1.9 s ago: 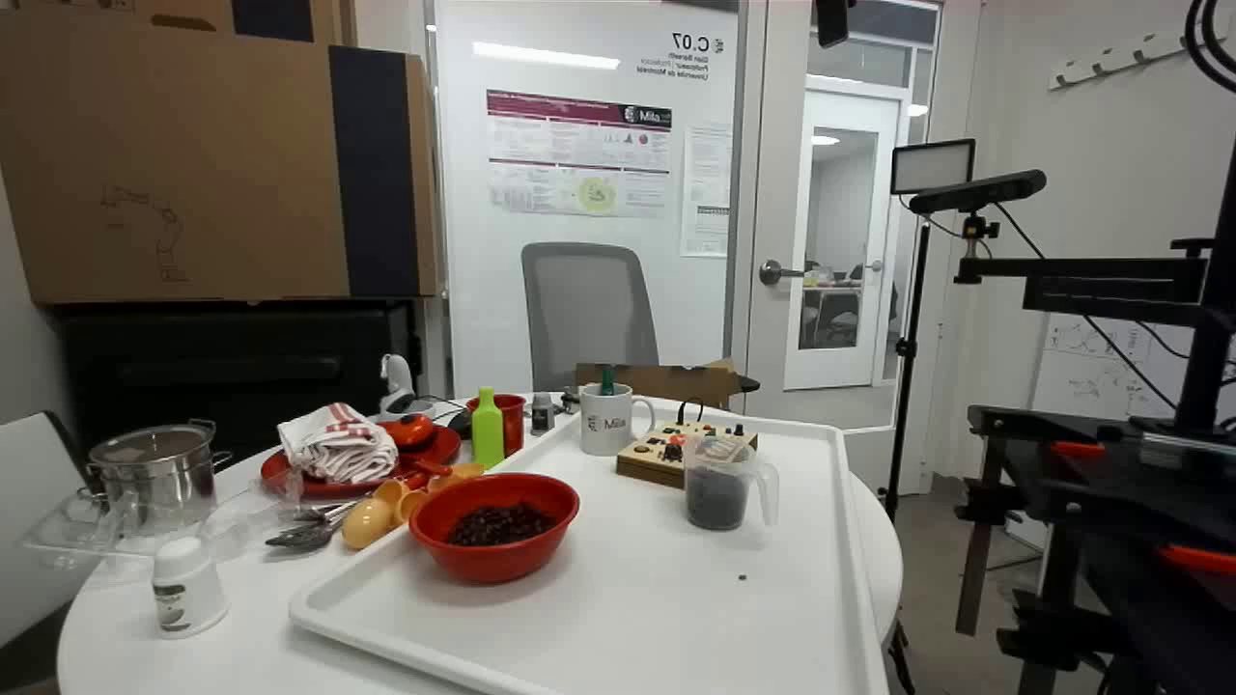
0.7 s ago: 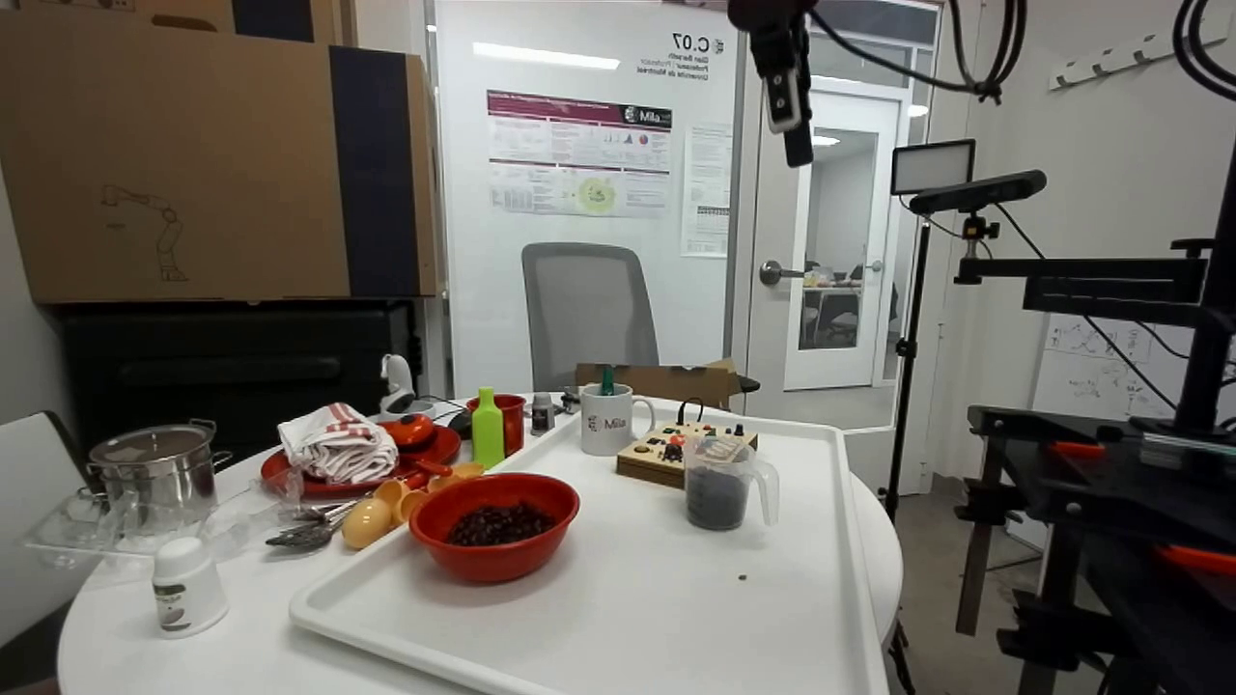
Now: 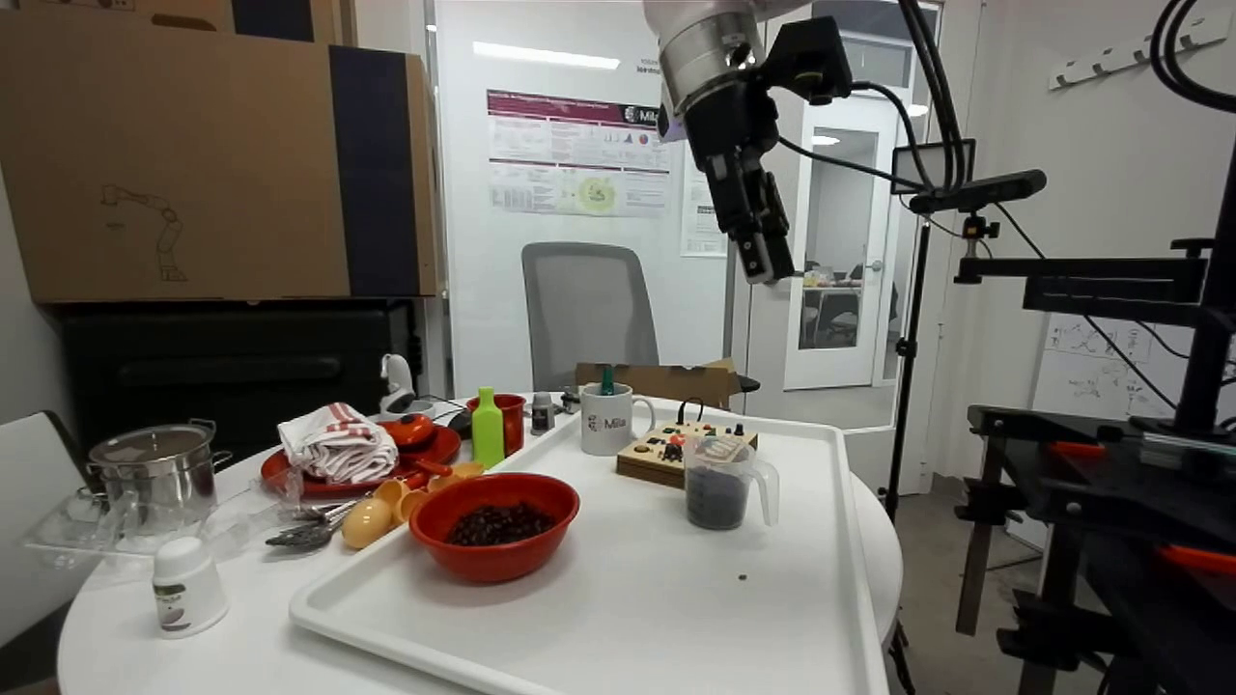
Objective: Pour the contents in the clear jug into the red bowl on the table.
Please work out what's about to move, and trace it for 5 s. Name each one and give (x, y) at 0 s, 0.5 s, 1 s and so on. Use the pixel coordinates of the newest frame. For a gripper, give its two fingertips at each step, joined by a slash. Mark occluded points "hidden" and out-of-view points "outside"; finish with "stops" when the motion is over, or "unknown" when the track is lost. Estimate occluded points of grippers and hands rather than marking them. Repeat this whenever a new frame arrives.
gripper: (786, 279)/(764, 285) (791, 319)/(758, 333) (826, 392)/(790, 417) (830, 412)/(792, 440) (807, 423)/(771, 453) (807, 448)/(760, 477) (787, 443)/(739, 470) (784, 446)/(736, 472) (771, 463)/(726, 488) (774, 465)/(729, 488) (761, 477)/(741, 488)

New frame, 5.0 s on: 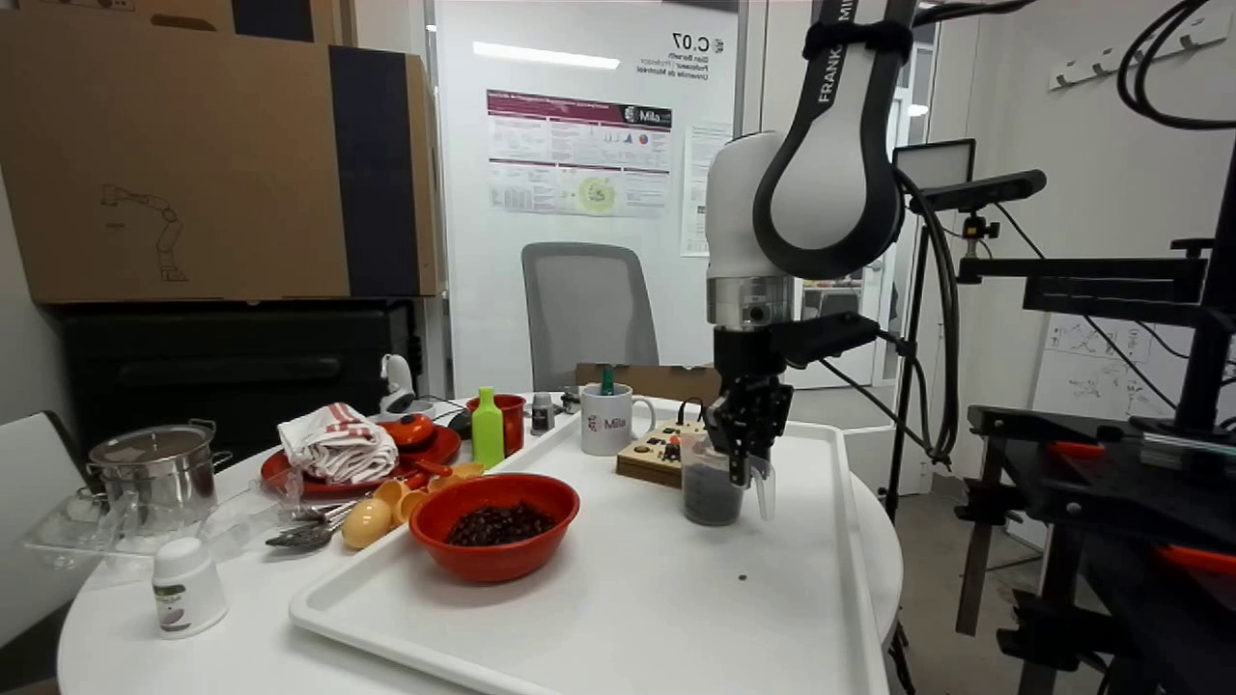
clear plastic jug: (718, 477) (726, 479) (728, 477) (703, 457) (660, 424) (617, 390) (613, 384) (617, 379) (576, 356) stops
gripper: (761, 477)/(741, 488) (760, 482)/(755, 485) (763, 480)/(758, 484) (753, 471)/(748, 475) (713, 438)/(710, 442) (658, 385)/(657, 390) (650, 379)/(649, 384) (662, 365)/(662, 370) (610, 329)/(612, 336) stops

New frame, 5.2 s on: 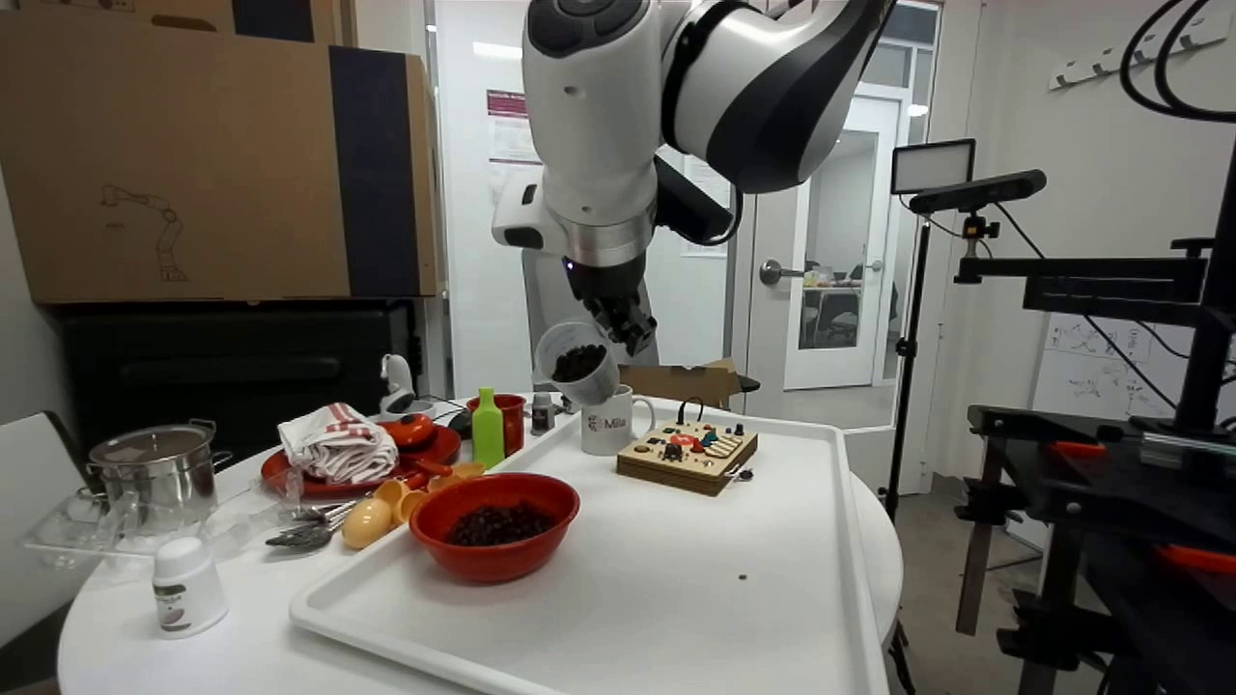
clear plastic jug: (575, 363) (561, 378) (539, 380) (552, 386) (549, 390) (518, 367) (524, 379) (535, 388) hidden hidden hidden
gripper: (607, 333)/(612, 339) (582, 349)/(589, 354) (560, 343)/(568, 349) (572, 351)/(579, 356) (572, 355)/(579, 361) (527, 312)/(535, 318) (541, 325)/(549, 330) (544, 331)/(550, 336) (526, 327)/(533, 332) (535, 331)/(542, 336) (535, 318)/(542, 323)

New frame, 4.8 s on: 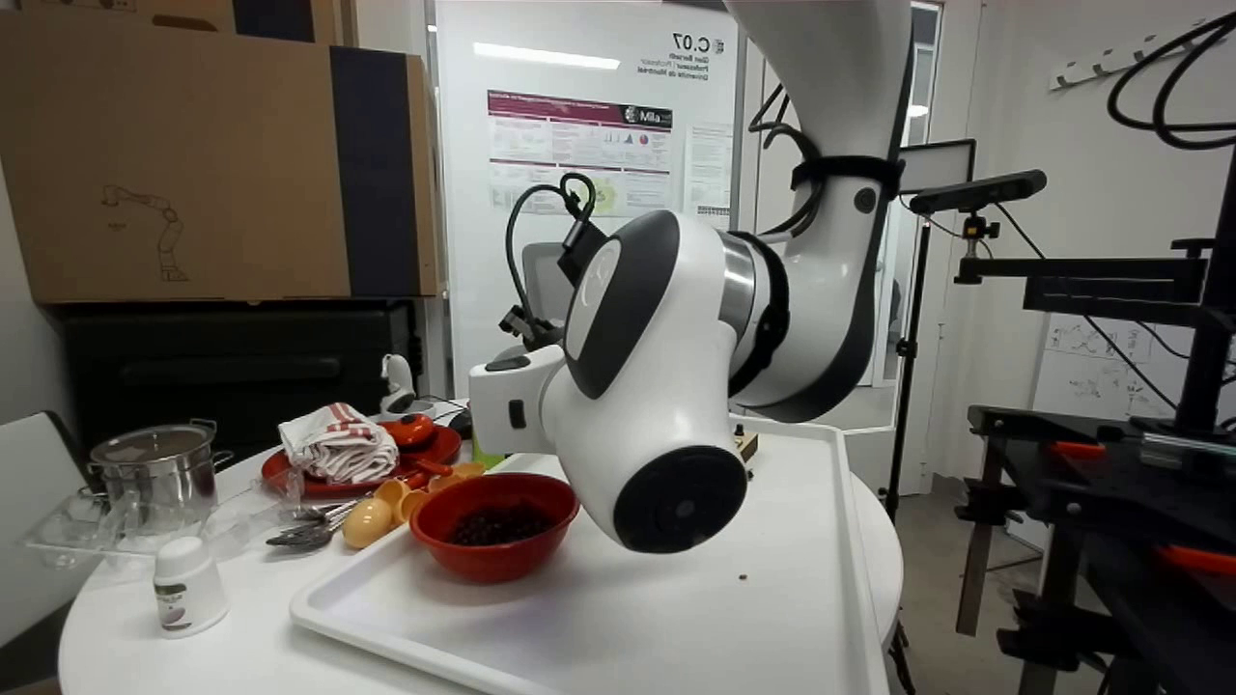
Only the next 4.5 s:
clear plastic jug: hidden hidden hidden hidden hidden (492, 376) (496, 398) stops
gripper: (537, 326)/(543, 331) (533, 308)/(540, 313) (528, 309)/(535, 314) (528, 309)/(534, 314) (509, 292)/(516, 297) (504, 305)/(513, 310) (508, 322)/(517, 325) (498, 325)/(506, 327) (478, 313)/(487, 314) (476, 303)/(485, 304)

